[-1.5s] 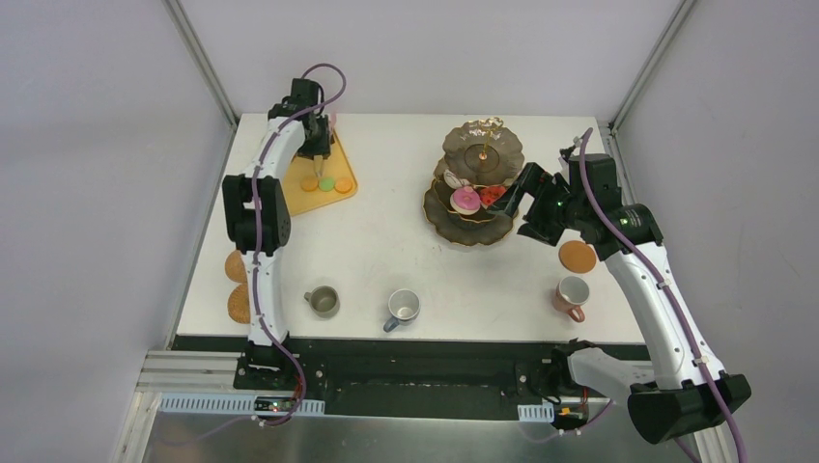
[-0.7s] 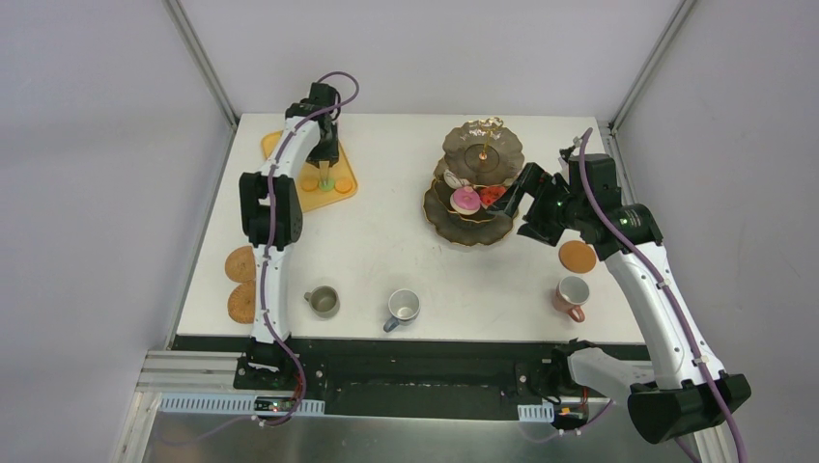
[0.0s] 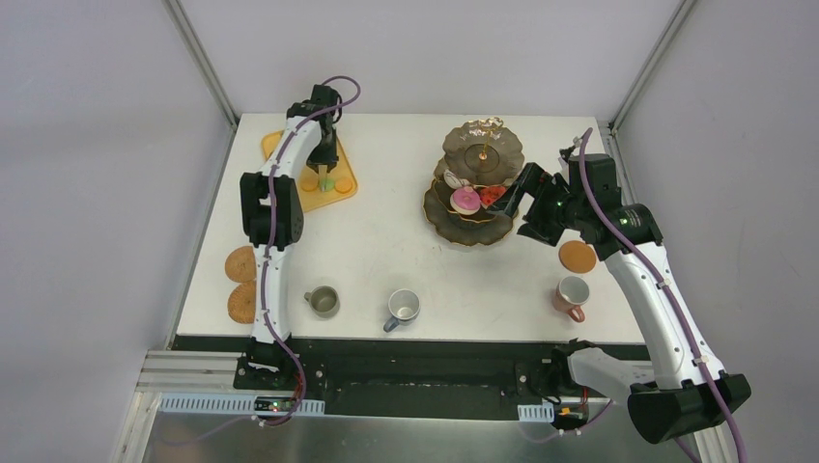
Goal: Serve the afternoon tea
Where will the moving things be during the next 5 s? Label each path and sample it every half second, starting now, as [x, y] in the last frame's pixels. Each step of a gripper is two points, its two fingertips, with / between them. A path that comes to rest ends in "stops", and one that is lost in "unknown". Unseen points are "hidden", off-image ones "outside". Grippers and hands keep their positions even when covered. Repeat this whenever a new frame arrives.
pink-tipped tongs: [326, 156] [321, 159] [316, 162] [322, 167] [325, 165] [321, 164] [343, 182] [404, 234] [420, 246] [432, 246] [431, 245]
pink layered cake slice: hidden hidden [325, 150] [328, 150] hidden hidden [353, 148] [423, 202] [438, 219] [450, 221] [454, 221]
robot's left gripper: [319, 170]/[326, 170] [310, 178]/[317, 178] [305, 174]/[316, 172] [312, 181]/[324, 179] [324, 179]/[324, 178] [318, 178]/[319, 178] [337, 198]/[338, 198] [395, 248]/[396, 249] [408, 259]/[410, 260] [424, 257]/[425, 258] [421, 257]/[430, 260]

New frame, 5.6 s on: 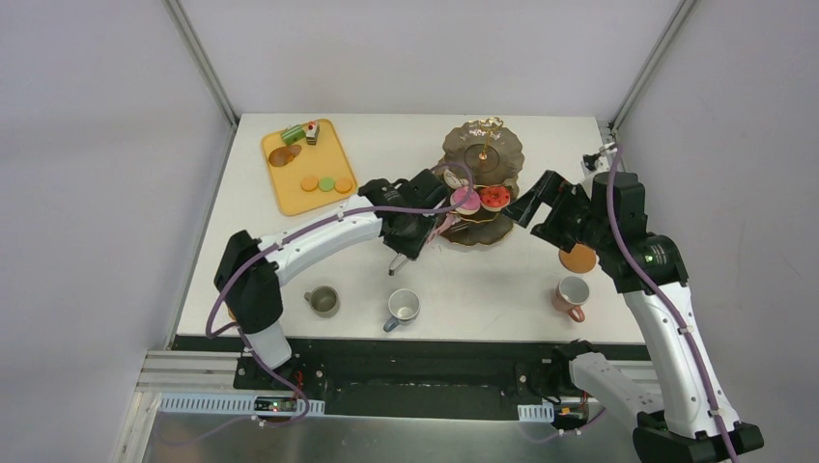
pink-tipped tongs: [424, 243] [378, 210] [333, 176] [311, 159] [308, 153] [304, 147] [357, 173] [395, 198] [405, 213] [406, 217] [400, 211]
cherry-topped chocolate cake slice: [312, 133] [312, 133] [312, 133] [312, 129] [311, 122] [310, 114] [377, 141] [425, 174] [438, 198] [443, 209] [444, 210]
robot's left gripper: [404, 251]/[411, 256] [332, 211]/[340, 212] [298, 172]/[307, 172] [304, 167]/[313, 167] [308, 167]/[309, 167] [304, 167]/[304, 167] [346, 186]/[347, 187] [385, 212]/[386, 212] [399, 225]/[399, 225] [393, 223]/[395, 225] [391, 220]/[395, 225]

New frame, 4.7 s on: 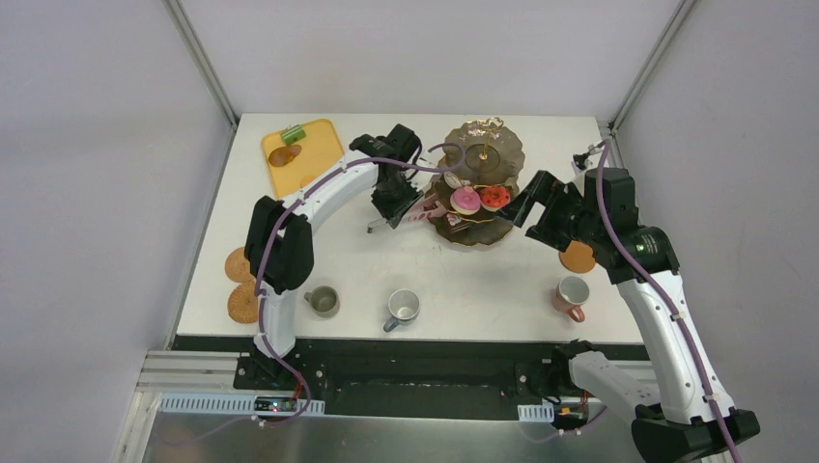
pink-tipped tongs: [404, 215] [396, 206] [368, 194] [315, 161] [283, 148] [280, 149] [291, 150] [304, 150] [296, 141] [302, 148] [310, 156]
robot's left gripper: [392, 222]/[396, 226] [383, 215]/[388, 220] [361, 213]/[367, 217] [297, 171]/[305, 170] [282, 157]/[290, 155] [280, 168]/[286, 165] [293, 172]/[298, 168] [304, 168]/[309, 164] [294, 153]/[300, 150] [301, 165]/[306, 163] [312, 180]/[316, 180]

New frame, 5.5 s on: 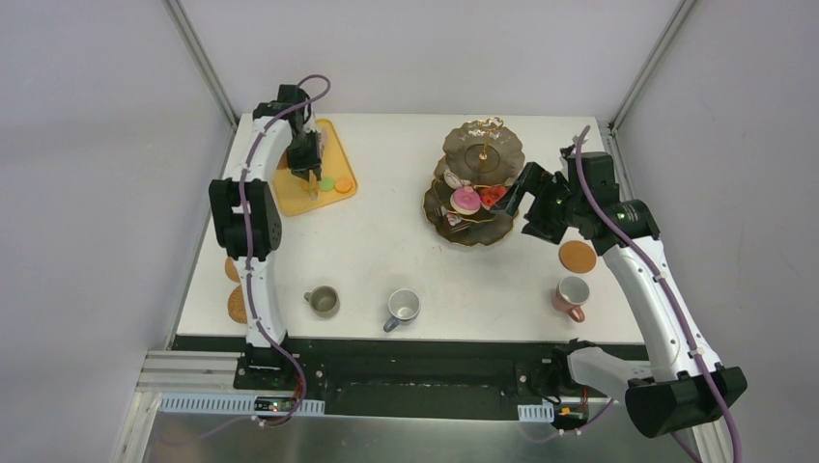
pink-tipped tongs: [316, 164] [293, 145] [287, 153] [300, 160] [308, 168] [312, 165] [311, 159] [313, 168] [315, 163] stops
robot's left gripper: [312, 180]/[318, 179] [289, 161]/[296, 159] [287, 170]/[293, 168] [299, 175]/[304, 174] [308, 181]/[313, 180] [307, 185]/[314, 184] [303, 174]/[310, 174] [306, 183]/[313, 184] [308, 177]/[313, 177] [309, 179]/[313, 180] [312, 180]/[319, 181]

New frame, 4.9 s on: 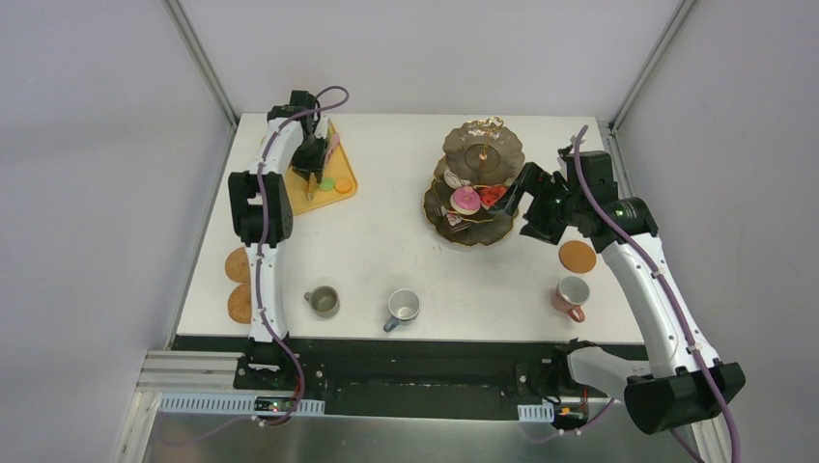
pink-tipped tongs: [320, 166] [316, 164] [310, 158] [341, 173] [383, 194] [412, 209] [413, 208] [395, 199] [358, 188] [314, 179] [300, 177]
green layered cake slice: [326, 136] [324, 136] [315, 126] [353, 143] [403, 167] [435, 183] hidden hidden hidden hidden hidden
robot's left gripper: [311, 180]/[319, 181] [314, 180]/[314, 180] [307, 179]/[308, 179] [363, 187]/[363, 187] [399, 212]/[399, 212] [409, 218]/[409, 218] [405, 216]/[410, 220] [390, 211]/[396, 215] [363, 216]/[370, 219] [299, 197]/[307, 194] [288, 192]/[290, 185]

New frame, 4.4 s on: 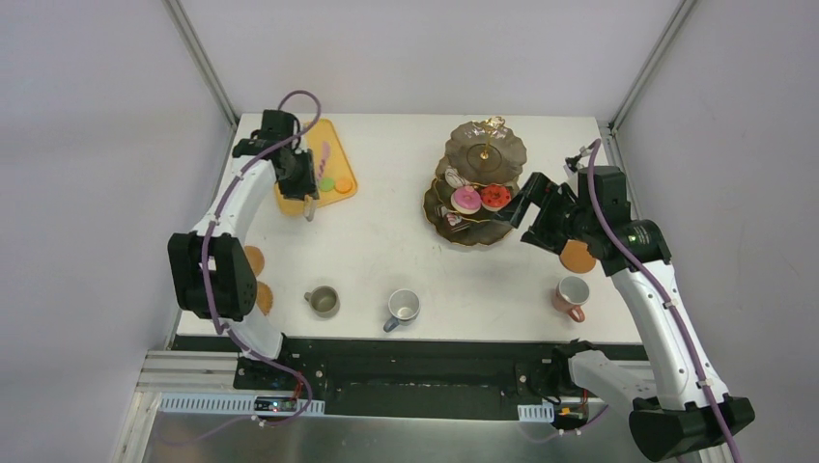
pink-tipped tongs: [316, 179] [302, 177] [290, 175] [290, 173] [290, 171] [290, 173] [289, 172] [290, 170] [292, 167] [296, 163] [300, 160]
brown croissant: hidden hidden [287, 159] [287, 157] [288, 156] [288, 155] [287, 155] [288, 152] [290, 150] [293, 147] [296, 144]
robot's left gripper: [310, 198]/[317, 197] [287, 193]/[289, 187] [296, 188]/[297, 181] [298, 187]/[298, 179] [299, 183]/[298, 176] [302, 184]/[301, 177] [300, 181]/[300, 177] [299, 175]/[298, 171] [305, 180]/[305, 176] [307, 178]/[307, 172] [310, 172]/[309, 166]

